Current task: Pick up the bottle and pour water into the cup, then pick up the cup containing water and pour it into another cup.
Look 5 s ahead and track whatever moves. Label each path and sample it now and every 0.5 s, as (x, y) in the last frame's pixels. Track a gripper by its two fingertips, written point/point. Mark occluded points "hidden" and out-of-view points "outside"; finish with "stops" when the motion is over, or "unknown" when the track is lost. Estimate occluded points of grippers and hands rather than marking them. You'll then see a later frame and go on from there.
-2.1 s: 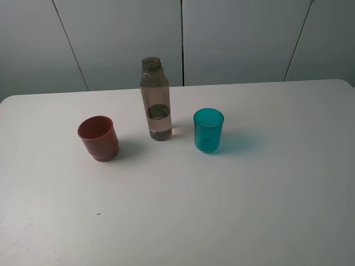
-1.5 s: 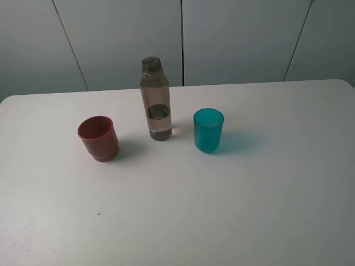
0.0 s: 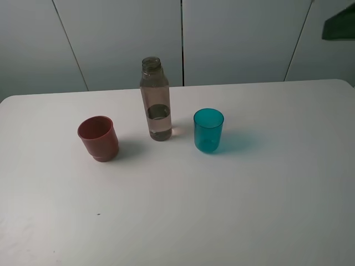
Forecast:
black robot gripper: outside outside (161, 115)/(195, 101) (160, 113)/(194, 100) (146, 115)/(181, 102) (139, 111)/(175, 100) (136, 105)/(174, 96) (132, 102)/(171, 93) (124, 102)/(164, 93) (128, 109)/(167, 98) (135, 99)/(172, 91)

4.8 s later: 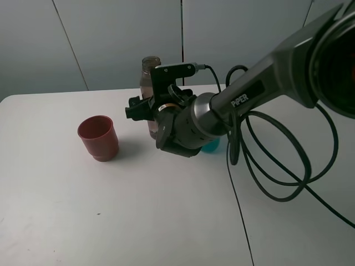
smoky transparent bottle: (156, 100) (158, 98) (158, 95) (154, 81) (171, 52) (236, 32) (281, 55) (280, 72) (264, 77) (263, 87) (265, 94)
black robot gripper: (131, 100)/(170, 91) (138, 98)/(173, 91) (138, 96)/(171, 89) (134, 80)/(167, 73) (151, 38)/(184, 33) (214, 19)/(248, 11) (259, 60)/(289, 40) (260, 83)/(285, 57) (246, 92)/(268, 63) (247, 104)/(262, 70) (253, 114)/(261, 75)

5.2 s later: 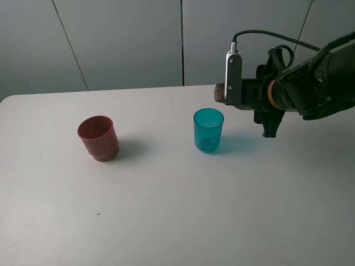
smoky transparent bottle: (266, 96) (264, 102) (267, 101) (266, 90) (266, 89) (267, 88) (268, 87) (267, 83) (265, 77) (263, 72) (262, 68)
black robot gripper: (256, 117)/(261, 76) (255, 126)/(257, 83) (260, 125)/(257, 83) (259, 113)/(256, 71) (261, 113)/(253, 71) (263, 113)/(253, 71) (265, 113)/(253, 70) (265, 109)/(252, 67) (264, 103)/(249, 62) (263, 97)/(247, 57) (264, 94)/(245, 54)

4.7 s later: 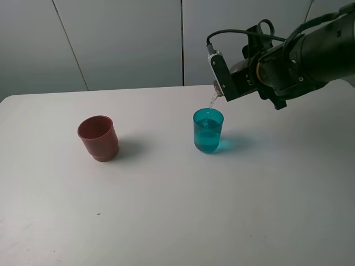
smoky transparent bottle: (262, 69) (262, 67) (259, 65) (258, 63) (258, 64) (249, 72) (256, 50) (275, 58) (273, 76) (270, 91) (272, 92)
black robot gripper: (262, 95)/(246, 54) (265, 93)/(244, 54) (264, 92)/(240, 55) (264, 91)/(238, 54) (264, 92)/(238, 54) (251, 99)/(232, 58) (241, 65)/(262, 42) (254, 63)/(286, 53) (253, 80)/(285, 71) (245, 96)/(282, 85) (256, 53)/(300, 36)

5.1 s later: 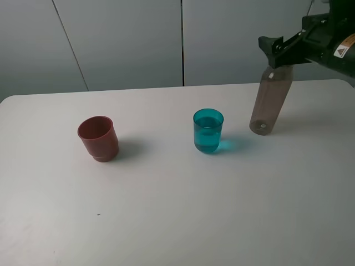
black robot gripper: (260, 40)/(305, 22) (252, 15)/(302, 3) (239, 65)/(283, 47) (226, 114)/(265, 91) (214, 151)/(249, 124) (206, 145)/(240, 124) (197, 140)/(230, 123) (189, 134)/(224, 119) (184, 130)/(219, 116) (185, 128)/(217, 116) (187, 126)/(216, 117)

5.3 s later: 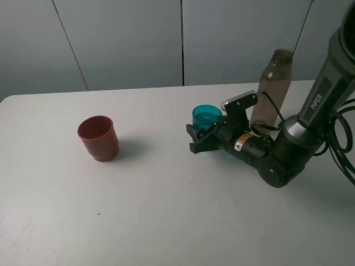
teal transparent cup: (207, 127) (182, 111) (157, 96) (134, 85) (123, 94) (119, 103) (122, 104) (122, 101) (122, 98) stops
black robot gripper: (187, 126)/(216, 117) (162, 115)/(191, 100) (137, 104)/(166, 83) (115, 96)/(143, 71) (106, 103)/(130, 78) (104, 114)/(124, 85) (110, 119)/(124, 85) (113, 118)/(122, 80) (115, 117)/(120, 76) (118, 116)/(117, 73) (121, 116)/(114, 74)

